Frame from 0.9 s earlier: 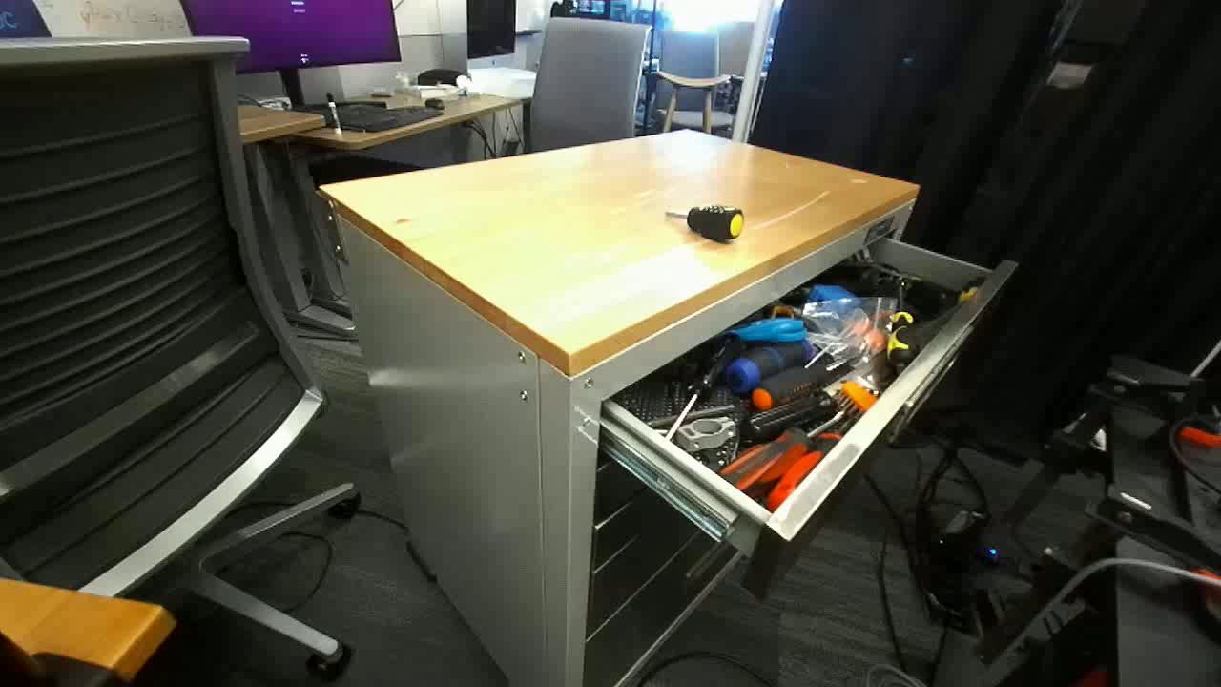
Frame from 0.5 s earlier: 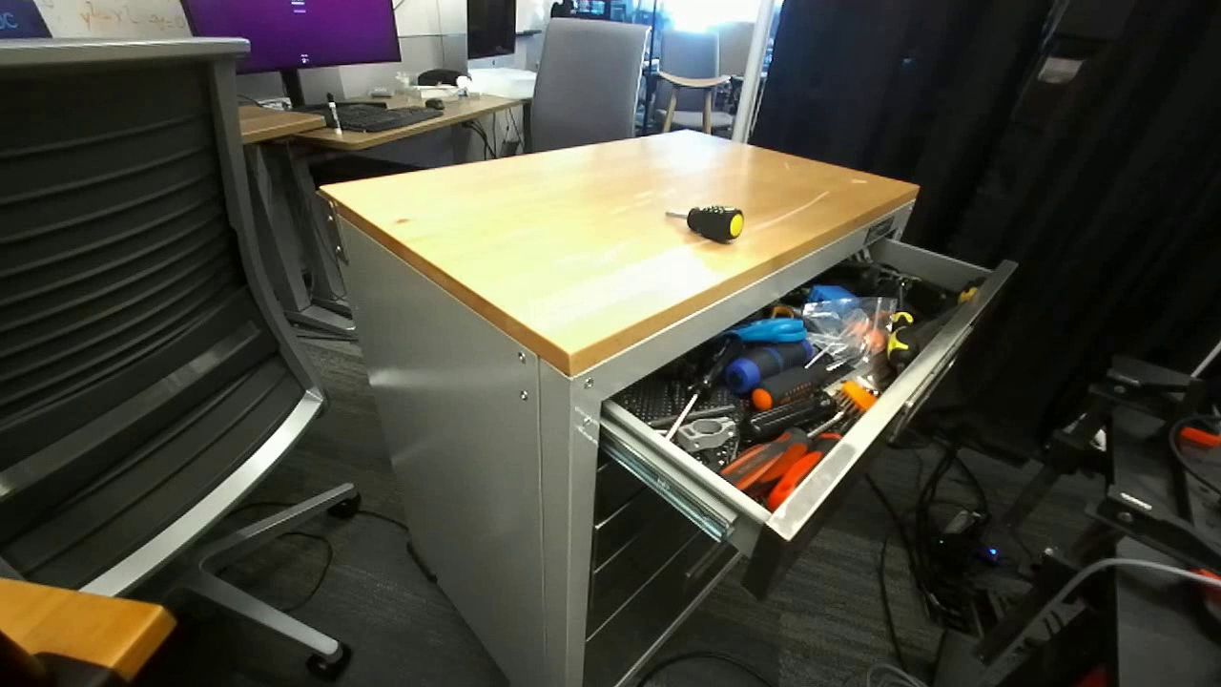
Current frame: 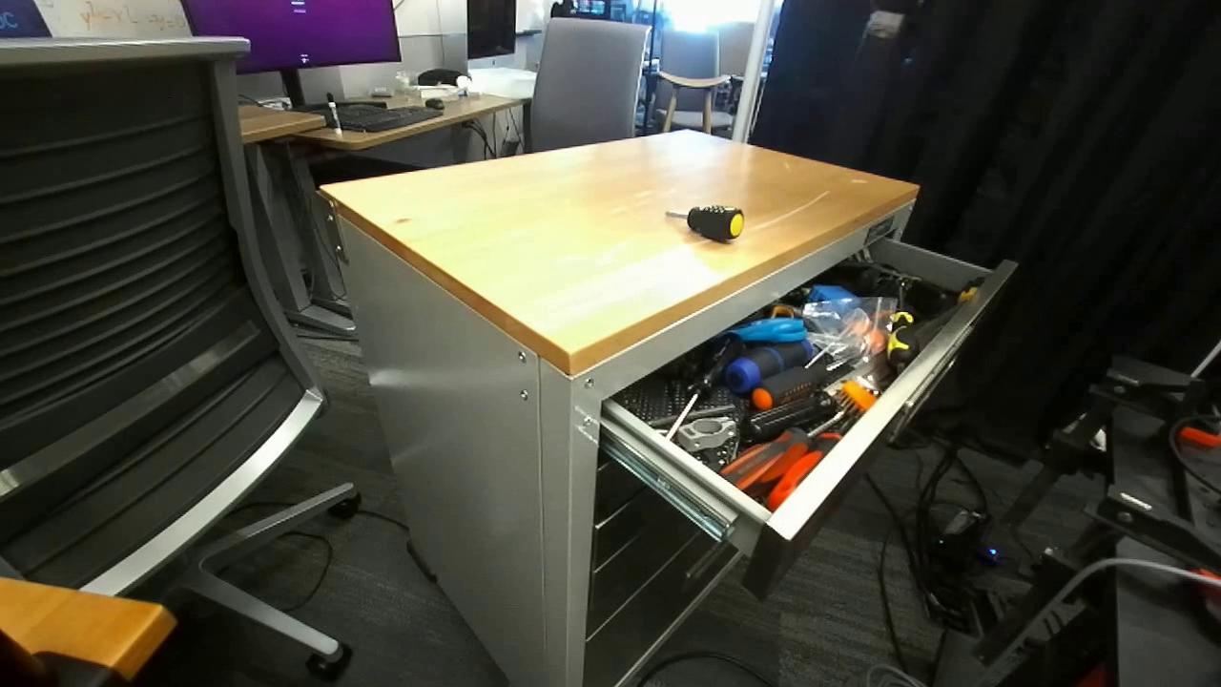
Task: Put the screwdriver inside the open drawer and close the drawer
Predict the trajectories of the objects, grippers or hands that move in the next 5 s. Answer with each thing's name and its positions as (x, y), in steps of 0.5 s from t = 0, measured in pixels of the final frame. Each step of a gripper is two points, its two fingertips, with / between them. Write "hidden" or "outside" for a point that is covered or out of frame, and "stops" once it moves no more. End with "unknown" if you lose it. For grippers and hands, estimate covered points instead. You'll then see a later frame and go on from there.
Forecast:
black and yellow stubby screwdriver: (710, 223) (710, 223) (711, 223) (711, 223) (773, 239) (836, 344) (853, 361) (856, 362) (826, 349) hidden hidden
metal tool drawer: (813, 385) (813, 385) (813, 385) (813, 385) (814, 387) (816, 387) (818, 389) (822, 391) (794, 378) (747, 360) (740, 357)
gripper: (881, 69)/(864, 79) (763, 135)/(733, 146) (739, 213)/(708, 230) (723, 232)/(709, 243) (769, 245)/(758, 254) (881, 295)/(867, 312) (951, 339)/(933, 370) (977, 396)/(973, 427) (915, 389)/(914, 399) (815, 342)/(815, 342) (761, 311)/(761, 312)

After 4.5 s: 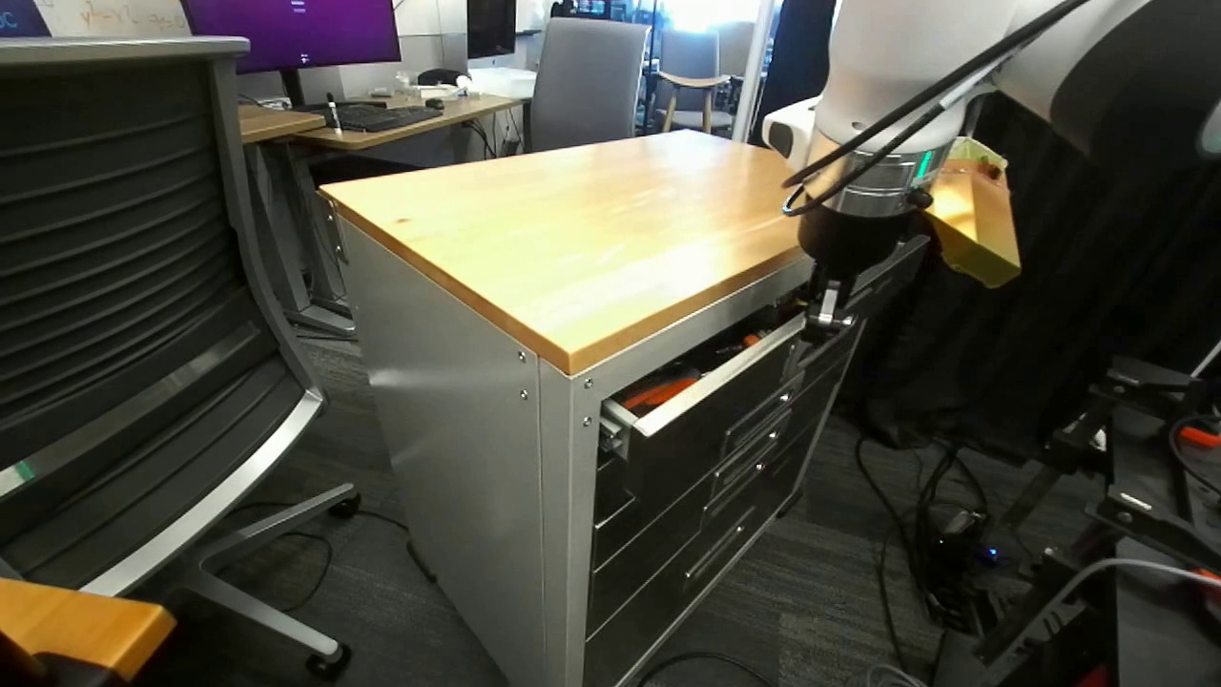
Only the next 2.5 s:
gripper: (809, 339)/(809, 339) (760, 311)/(760, 312) (788, 334)/(788, 335) (785, 338)/(783, 346) (772, 306)/(771, 311) (808, 196)/(804, 224)

